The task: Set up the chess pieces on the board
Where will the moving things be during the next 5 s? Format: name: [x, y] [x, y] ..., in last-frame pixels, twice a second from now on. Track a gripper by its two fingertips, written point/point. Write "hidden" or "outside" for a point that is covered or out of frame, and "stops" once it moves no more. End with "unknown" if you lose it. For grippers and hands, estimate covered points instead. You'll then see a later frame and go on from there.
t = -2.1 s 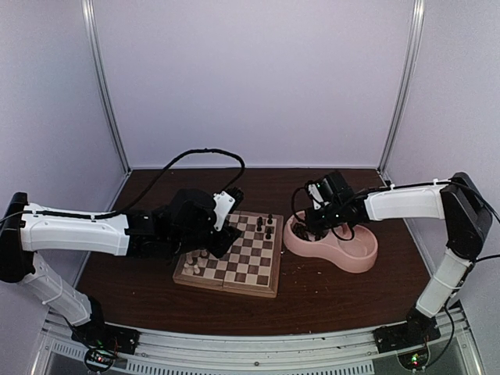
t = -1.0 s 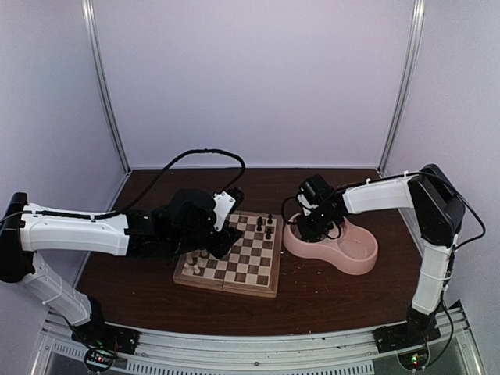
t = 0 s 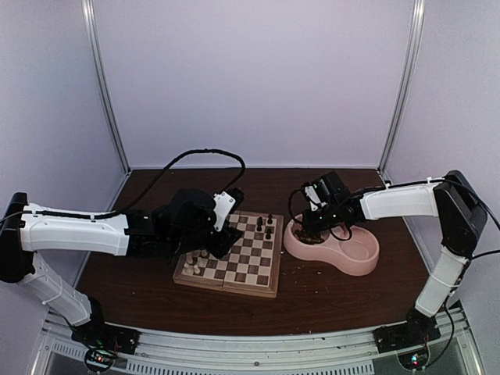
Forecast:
dark chess piece: hidden hidden hidden hidden [311, 235] [312, 233] [310, 231] [307, 229] [305, 227] [301, 226] [288, 232]
left gripper: [242, 233]/[241, 230] [242, 233]/[241, 230] [243, 233]/[241, 230] [243, 233]/[241, 230] [243, 233]/[241, 230] [243, 233]/[241, 230] [246, 235]/[244, 232] [249, 238]/[248, 235] [254, 241]/[252, 238] [272, 253]/[269, 250] [283, 250]/[281, 245]
right gripper: [308, 234]/[315, 236] [304, 236]/[312, 237] [302, 237]/[311, 239] [308, 237]/[316, 238] [307, 233]/[313, 234] [308, 230]/[313, 230] [307, 227]/[312, 228] [305, 224]/[310, 225] [303, 221]/[307, 222] [297, 220]/[301, 221] [285, 223]/[288, 225]

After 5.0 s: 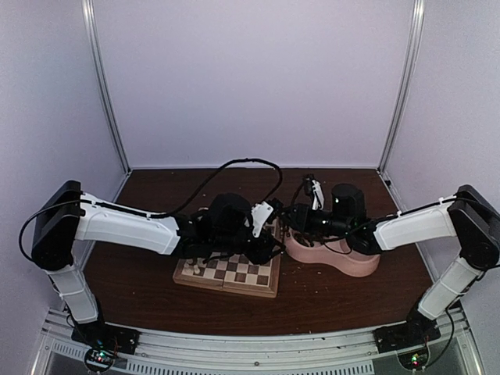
dark chess piece: [287, 232] [279, 233] [278, 231] [277, 230] [277, 230] [284, 231] [301, 232] [310, 237] hidden hidden hidden
left gripper: [284, 249]/[281, 245] [282, 247]/[279, 241] [279, 243]/[277, 239] [277, 243]/[275, 238] [275, 242]/[273, 238] [272, 241]/[271, 237] [266, 243]/[264, 240] [261, 253]/[259, 249] [259, 256]/[259, 251] [258, 258]/[258, 253] [257, 260]/[257, 256]
right gripper: [284, 223]/[287, 226] [276, 223]/[279, 226] [275, 222]/[278, 224] [274, 221]/[277, 223] [274, 220]/[277, 223] [281, 221]/[284, 224] [297, 225]/[301, 226] [306, 234]/[310, 235] [301, 239]/[306, 240] [292, 240]/[295, 242] [280, 239]/[283, 242]

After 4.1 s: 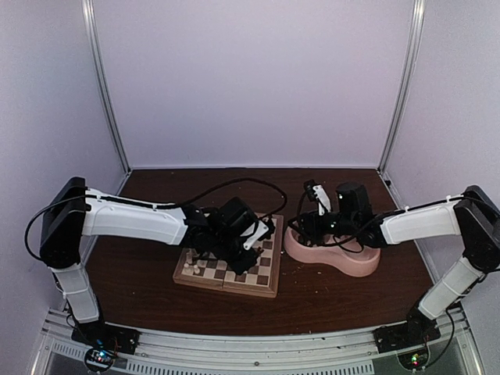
left gripper: [259, 256]/[259, 252] [258, 259]/[258, 254] [257, 261]/[257, 256] [256, 263]/[256, 258] [258, 263]/[258, 259] [256, 259]/[256, 255] [251, 256]/[250, 252] [248, 252]/[247, 249] [248, 257]/[248, 252] [251, 263]/[251, 259] [249, 268]/[250, 264]
right gripper: [300, 240]/[305, 241] [289, 240]/[292, 242] [277, 239]/[280, 242] [266, 239]/[267, 242] [265, 239]/[266, 242] [266, 237]/[267, 241] [278, 227]/[285, 221] [272, 253]/[290, 255] [260, 257]/[272, 263] [256, 253]/[260, 260] [252, 259]/[255, 264]

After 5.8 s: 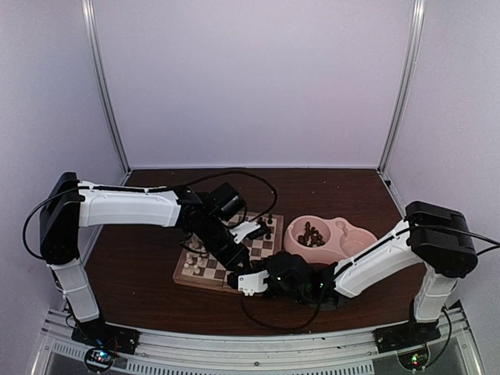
dark chess piece: hidden hidden hidden [242, 267] hidden [250, 253] hidden [249, 257] [256, 256] [249, 254] [248, 252]
left gripper: [249, 270]/[252, 266] [241, 256]/[241, 252] [226, 240]/[225, 236] [227, 234]/[226, 231] [228, 244]/[227, 241] [222, 241]/[221, 237] [221, 238]/[220, 235] [222, 240]/[222, 237] [226, 238]/[226, 235] [235, 243]/[235, 239] [247, 255]/[245, 251]
right gripper: [251, 264]/[253, 267] [250, 265]/[253, 268] [249, 263]/[251, 266] [243, 268]/[245, 271] [241, 270]/[243, 273] [248, 250]/[250, 254] [252, 258]/[255, 262] [252, 259]/[255, 262] [256, 258]/[258, 261] [253, 256]/[254, 260] [253, 252]/[253, 258]

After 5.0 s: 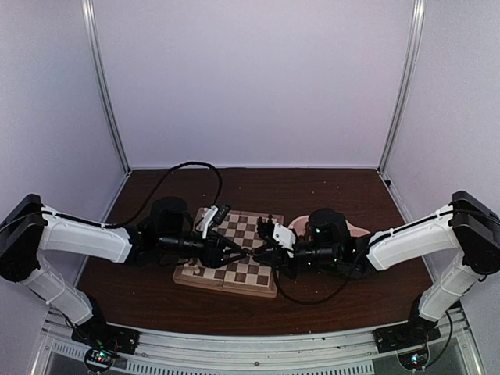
dark chess piece: [248, 252] [251, 254] [251, 255] [249, 256] [248, 258] [248, 259] [248, 261] [248, 262] [248, 262] [246, 265] [244, 267]
left gripper: [247, 255]/[245, 251] [251, 256]/[249, 252] [251, 257]/[250, 254] [251, 257]/[249, 254] [249, 258]/[248, 255] [248, 259]/[247, 255] [248, 260]/[247, 256] [248, 262]/[248, 258] [248, 262]/[249, 258] [245, 266]/[247, 261] [243, 268]/[247, 263]
right gripper: [253, 252]/[253, 258] [253, 252]/[253, 259] [253, 252]/[252, 259] [252, 252]/[251, 261] [254, 247]/[249, 261] [262, 239]/[256, 254] [267, 235]/[262, 243] [274, 225]/[272, 231] [286, 210]/[293, 227] [287, 216]/[294, 233] [287, 216]/[294, 233]

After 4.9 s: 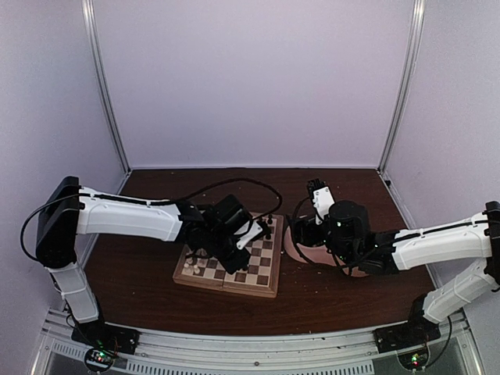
left gripper: [243, 268]/[247, 263] [241, 269]/[246, 262] [240, 260]/[238, 253] [236, 247]/[227, 241] [227, 235]/[213, 231] [214, 229]/[200, 230] [201, 224]/[187, 228] [201, 226]/[189, 230] [206, 227]/[195, 228] [204, 223]/[198, 221] [204, 223]/[200, 220]
right gripper: [287, 216]/[294, 233] [287, 216]/[294, 233] [293, 209]/[298, 230] [296, 207]/[300, 231] [293, 210]/[298, 234] [271, 225]/[276, 243] [250, 240]/[256, 253] [241, 256]/[250, 267] [240, 263]/[249, 269] [255, 242]/[261, 248] [270, 225]/[274, 230]

